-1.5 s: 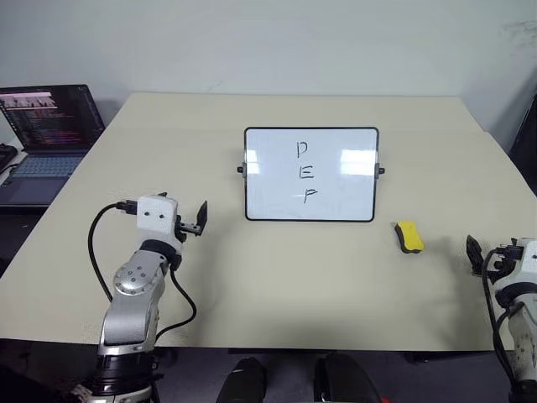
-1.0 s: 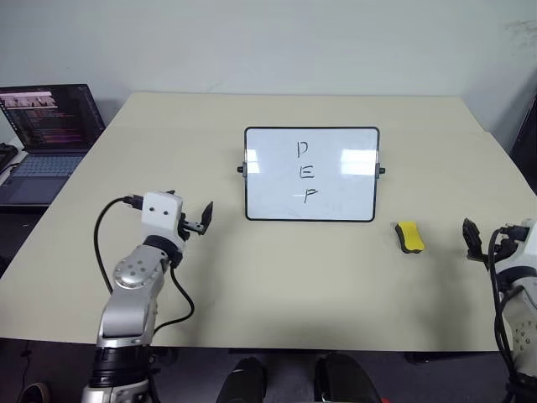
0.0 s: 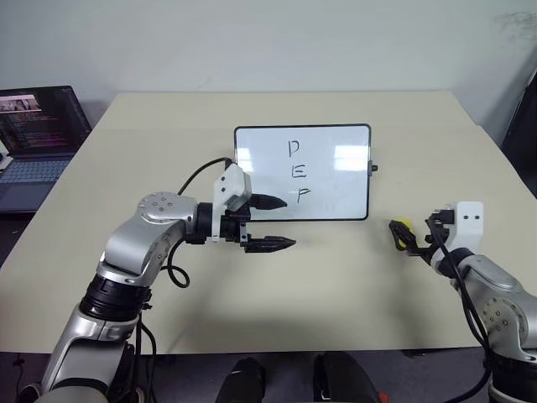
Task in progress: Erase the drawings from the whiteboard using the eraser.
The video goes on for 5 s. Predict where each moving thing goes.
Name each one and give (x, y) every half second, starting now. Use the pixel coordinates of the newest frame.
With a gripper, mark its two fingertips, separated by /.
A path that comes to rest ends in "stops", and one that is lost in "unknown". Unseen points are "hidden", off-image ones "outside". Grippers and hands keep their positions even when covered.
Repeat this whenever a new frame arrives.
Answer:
yellow and black eraser: (403, 234) (404, 234) (404, 234) (409, 231) (393, 206) (328, 153) (294, 141) (289, 146) (284, 148) (271, 149) (288, 138)
left gripper: (287, 204)/(296, 242) (284, 207)/(292, 244) (280, 210)/(289, 246) (277, 209)/(287, 243) (242, 171)/(270, 194) (229, 156)/(260, 175) (227, 163)/(258, 181) (224, 167)/(254, 186) stops
right gripper: (390, 222)/(426, 220) (390, 222)/(422, 220) (389, 223)/(419, 219) (395, 221)/(417, 217) (377, 199)/(399, 195) (312, 151)/(331, 139) (285, 142)/(300, 128) (281, 148)/(295, 135) (276, 150)/(290, 137) (264, 152)/(278, 138) (281, 142)/(294, 128)

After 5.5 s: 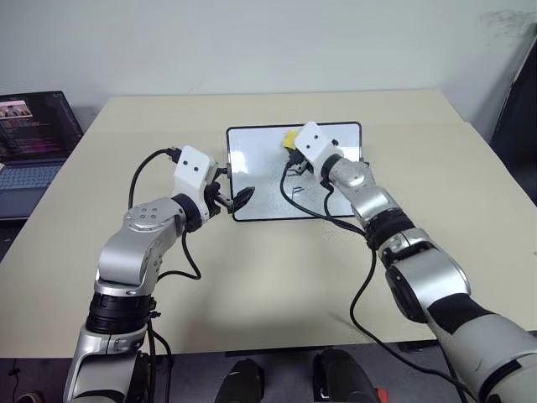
yellow and black eraser: (293, 143) (313, 181) (339, 220) (311, 169) (295, 154) (281, 179) (287, 138) (274, 169) (282, 172) (290, 171) (284, 178)
left gripper: (225, 169)/(255, 187) (213, 195)/(242, 213) (206, 201)/(234, 220) (223, 194)/(249, 216) (226, 195)/(253, 218) (227, 196)/(253, 219) (227, 196)/(253, 220) (227, 196)/(253, 220) (232, 196)/(257, 219) (234, 195)/(259, 218) (237, 196)/(261, 220)
right gripper: (284, 147)/(300, 133) (294, 182)/(310, 168) (323, 222)/(335, 207) (300, 171)/(312, 157) (288, 157)/(300, 143) (274, 183)/(283, 169) (279, 141)/(291, 127) (268, 173)/(276, 158) (276, 176)/(283, 162) (284, 175)/(292, 160) (278, 182)/(286, 168)

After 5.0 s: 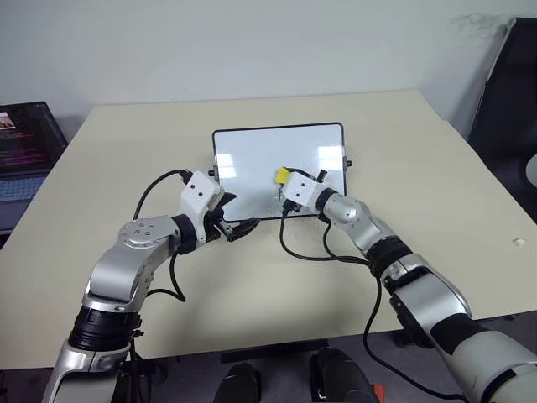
yellow and black eraser: (284, 178) (306, 177) (325, 206) (332, 209) (305, 160) (281, 184) (274, 201) (300, 167) (277, 199) (278, 200) (281, 196)
left gripper: (237, 196)/(261, 220) (231, 198)/(256, 221) (215, 205)/(243, 224) (214, 200)/(243, 219) (217, 190)/(247, 209) (217, 188)/(247, 208) (219, 189)/(248, 209) (223, 191)/(251, 212) (224, 193)/(251, 212) (216, 194)/(244, 211) (211, 195)/(239, 211)
right gripper: (278, 182)/(286, 168) (296, 180)/(308, 166) (307, 208)/(323, 193) (318, 211)/(329, 195) (295, 164)/(305, 148) (274, 189)/(282, 174) (268, 206)/(274, 191) (292, 170)/(300, 155) (269, 204)/(276, 189) (270, 205)/(275, 190) (272, 201)/(277, 186)

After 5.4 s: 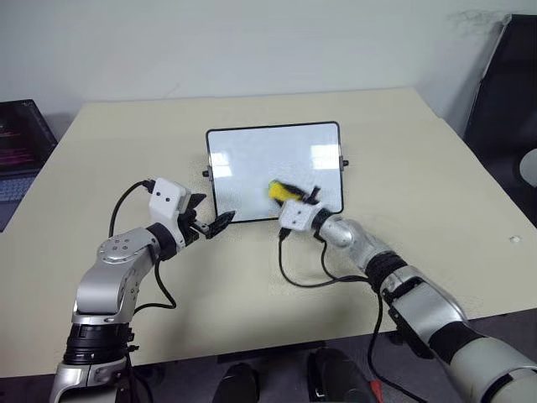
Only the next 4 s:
yellow and black eraser: (284, 192) (268, 165) (263, 163) (292, 165) (339, 197) (387, 228) (393, 230) (396, 231) (399, 233)
left gripper: (206, 196)/(235, 211) (205, 197)/(234, 213) (208, 198)/(236, 214) (227, 204)/(252, 224) (258, 217)/(275, 245) (289, 230)/(298, 265) (308, 220)/(317, 258) (264, 219)/(285, 244) (210, 222)/(244, 232)
right gripper: (274, 197)/(278, 182) (260, 170)/(268, 155) (256, 168)/(265, 153) (281, 167)/(295, 153) (327, 195)/(343, 186) (372, 223)/(392, 218) (379, 220)/(408, 216) (383, 230)/(417, 226) (392, 245)/(430, 242)

